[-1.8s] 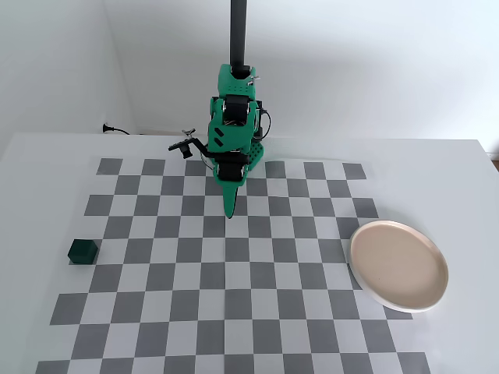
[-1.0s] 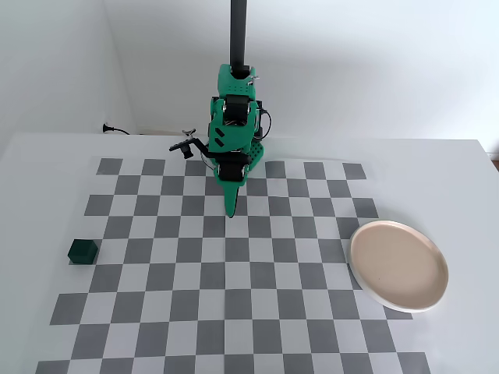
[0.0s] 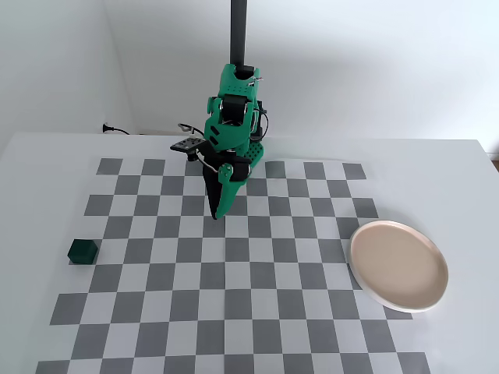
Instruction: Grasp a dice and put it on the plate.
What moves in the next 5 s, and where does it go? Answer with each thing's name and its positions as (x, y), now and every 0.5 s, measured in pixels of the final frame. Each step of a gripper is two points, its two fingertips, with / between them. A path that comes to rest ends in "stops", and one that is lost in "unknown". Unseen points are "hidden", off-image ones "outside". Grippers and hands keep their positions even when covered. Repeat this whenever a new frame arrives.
gripper: (215, 220)/(215, 220) (208, 226)/(214, 227) (218, 224)/(247, 226) (175, 234)/(209, 242) (69, 233)/(93, 253) (56, 225)/(75, 246) (66, 235)/(86, 256) (70, 245)/(90, 266) (72, 252)/(92, 272) (65, 247)/(84, 269) (65, 249)/(85, 271)

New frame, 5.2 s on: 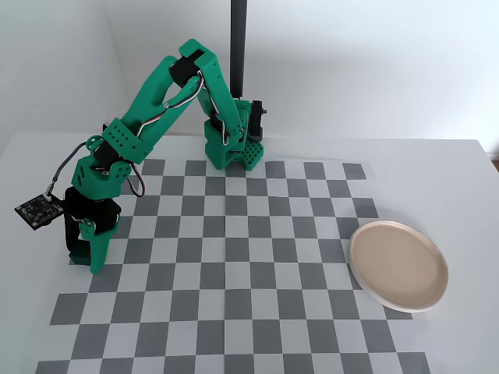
dark green cube: (83, 252) (83, 253) (96, 251) (109, 250) (122, 248) (219, 203) (286, 177) (325, 175) (365, 193) (404, 232) (402, 244)
gripper: (70, 253)/(91, 275) (74, 253)/(96, 274) (74, 253)/(89, 265) (85, 249)/(96, 258) (114, 253)/(128, 262) (216, 217)/(234, 219) (275, 192)/(291, 189) (319, 186)/(334, 180) (358, 206)/(373, 198) (401, 249)/(415, 241) (405, 277)/(418, 269)

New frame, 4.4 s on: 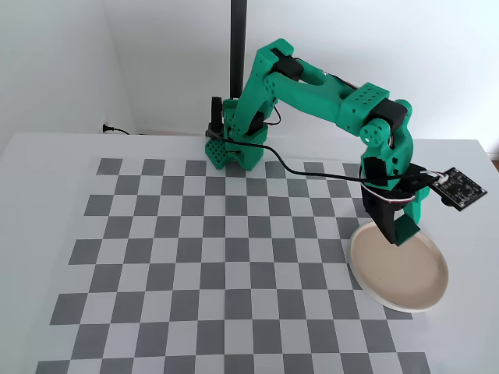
dark green cube: (405, 230) (403, 241) (400, 253) (398, 264) stops
gripper: (394, 241)/(408, 232) (402, 277)/(415, 269) (401, 275)/(420, 264) (400, 262)/(419, 252) (391, 180)/(391, 180) (354, 121)/(354, 121) (293, 133)/(293, 133) (263, 176)/(263, 176) (242, 209)/(242, 209) (241, 214)/(241, 214) (229, 219)/(229, 219)

